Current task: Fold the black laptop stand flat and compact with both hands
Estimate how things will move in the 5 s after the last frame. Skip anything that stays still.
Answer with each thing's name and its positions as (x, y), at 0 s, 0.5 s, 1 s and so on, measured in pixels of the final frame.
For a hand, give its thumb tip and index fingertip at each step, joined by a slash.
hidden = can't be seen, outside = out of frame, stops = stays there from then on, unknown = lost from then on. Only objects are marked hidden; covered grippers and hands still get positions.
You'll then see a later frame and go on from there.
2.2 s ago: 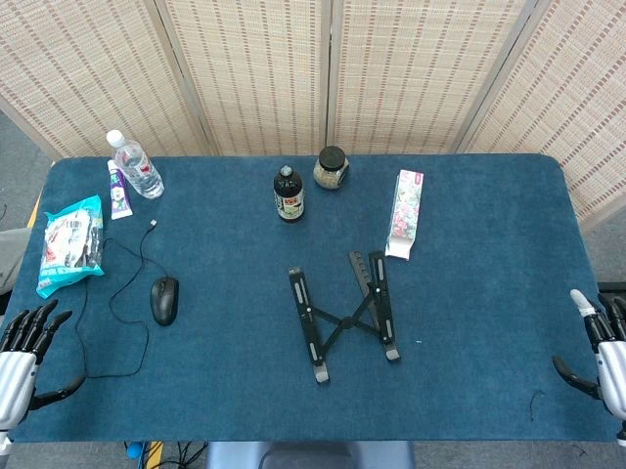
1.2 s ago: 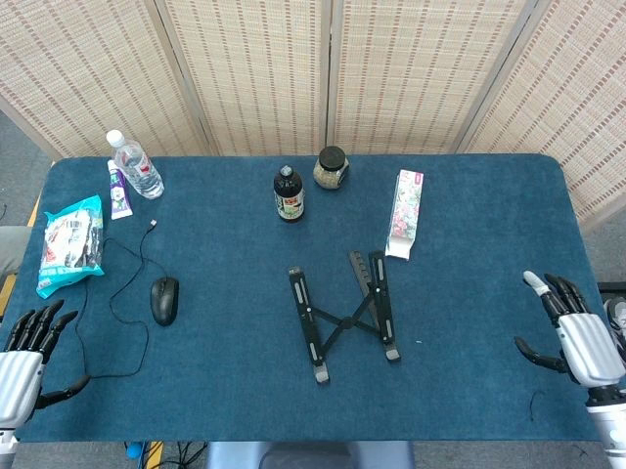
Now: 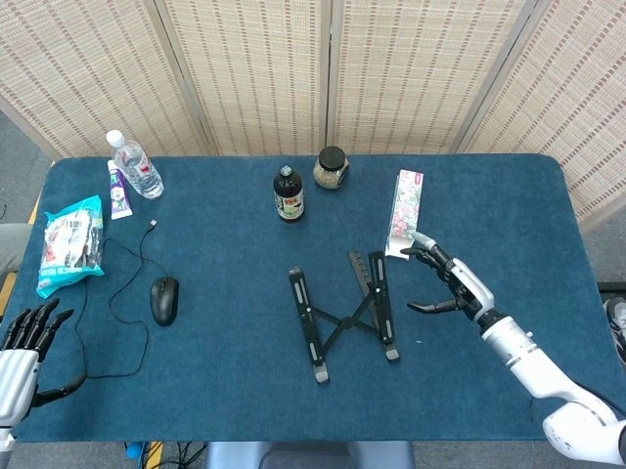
right robot hand: (408, 305)/(407, 231) (378, 290)/(385, 226) (377, 282)/(384, 220) (369, 285)/(373, 225) (379, 314)/(371, 245) (395, 351)/(375, 272) (414, 386)/(389, 300) (413, 381)/(390, 295) (404, 369)/(384, 292) (403, 369)/(382, 301) (404, 372)/(382, 310)

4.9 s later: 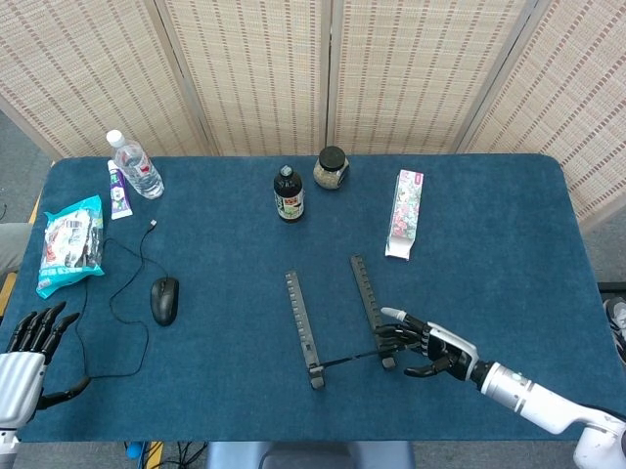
left robot hand: (89, 378)/(78, 314) (93, 375)/(85, 311) (121, 369)/(121, 306) (169, 371)/(185, 314) (214, 386)/(247, 340) (255, 398)/(296, 353) (277, 404)/(319, 360) (278, 408)/(317, 364) (280, 413)/(319, 368) (262, 379)/(296, 329) (228, 335)/(249, 279)
right robot hand: (404, 371)/(381, 310) (407, 371)/(384, 307) (429, 358)/(408, 276) (445, 354)/(428, 264) (449, 354)/(434, 263) (455, 354)/(442, 264) (461, 354)/(448, 265) (463, 354)/(450, 265) (464, 354)/(451, 264) (462, 356)/(453, 264) (456, 357)/(447, 266)

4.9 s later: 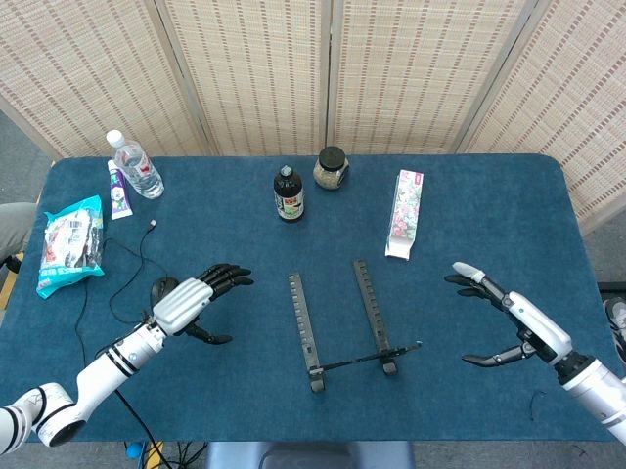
black laptop stand: (346, 329) (346, 329) (346, 329) (345, 329) (340, 324) (340, 324) (340, 324) (339, 324) (324, 321) (303, 314) (299, 313)
left robot hand: (232, 338)/(253, 282) (214, 323)/(231, 265) (202, 311)/(214, 252) (180, 304)/(196, 242) (170, 301)/(189, 238) (183, 300)/(198, 242) (186, 302)/(201, 246) (184, 303)/(199, 247) (179, 303)/(193, 246) (168, 303)/(188, 243) (189, 296)/(214, 241)
right robot hand: (462, 358)/(454, 265) (434, 356)/(420, 272) (405, 352)/(389, 273) (396, 316)/(384, 237) (399, 296)/(389, 223) (419, 321)/(383, 265) (409, 333)/(365, 287) (390, 332)/(348, 292) (369, 328)/(329, 290) (348, 322)/(309, 284) (364, 320)/(322, 285)

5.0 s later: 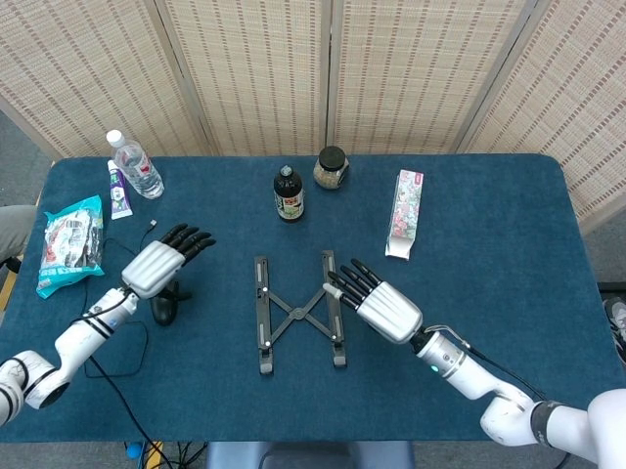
left robot hand: (191, 295)/(216, 241) (236, 296)/(267, 248) (251, 296)/(282, 248) (251, 295)/(279, 247) (255, 299)/(283, 250) (256, 298)/(282, 249) (255, 298)/(280, 248) (255, 299)/(281, 249) (259, 300)/(285, 251) (263, 303)/(290, 254) (263, 304)/(291, 254)
right robot hand: (366, 320)/(324, 285) (353, 336)/(311, 301) (350, 334)/(310, 298) (350, 331)/(311, 296) (348, 328)/(309, 293) (343, 329)/(303, 297) (341, 330)/(296, 298) (337, 329)/(290, 297) (327, 328)/(280, 296) (317, 326)/(270, 294) (311, 327)/(264, 294)

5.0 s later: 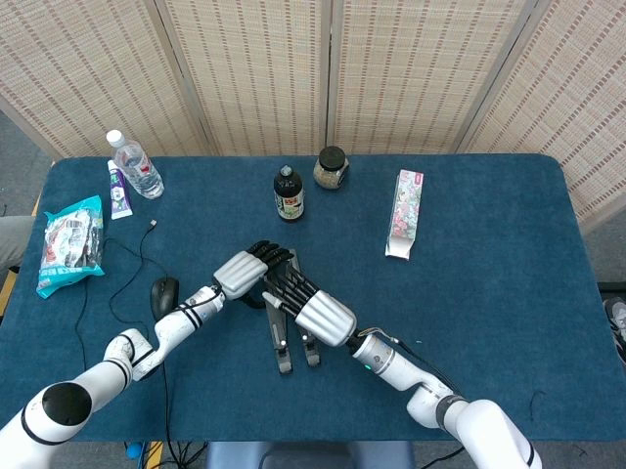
left robot hand: (265, 305)/(293, 255) (239, 289)/(260, 236) (207, 279)/(220, 222) (195, 276)/(204, 217) (190, 278)/(199, 219) stops
right robot hand: (310, 326)/(263, 294) (317, 331)/(270, 299) (310, 328)/(264, 308) (309, 334)/(262, 326) (305, 335)/(255, 332) (300, 332)/(246, 330) (297, 330)/(243, 328) (295, 329)/(240, 327) (293, 329)/(240, 327) (290, 328)/(247, 327) (285, 321)/(236, 310)

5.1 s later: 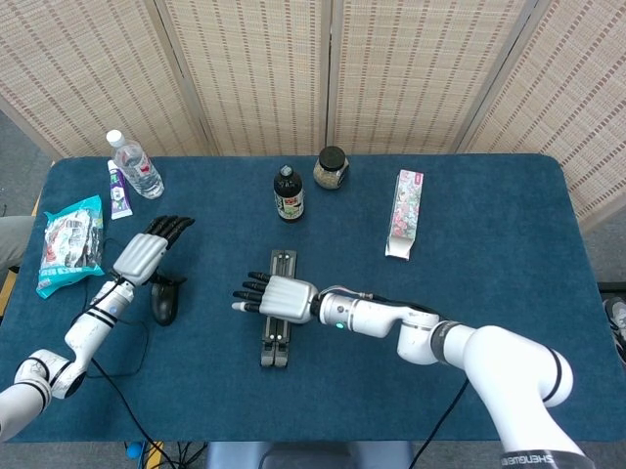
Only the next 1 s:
left robot hand: (187, 279)/(195, 220) (168, 286)/(179, 221) (125, 311)/(124, 246)
right robot hand: (284, 320)/(233, 306) (361, 294)/(322, 248) (466, 308)/(455, 243)

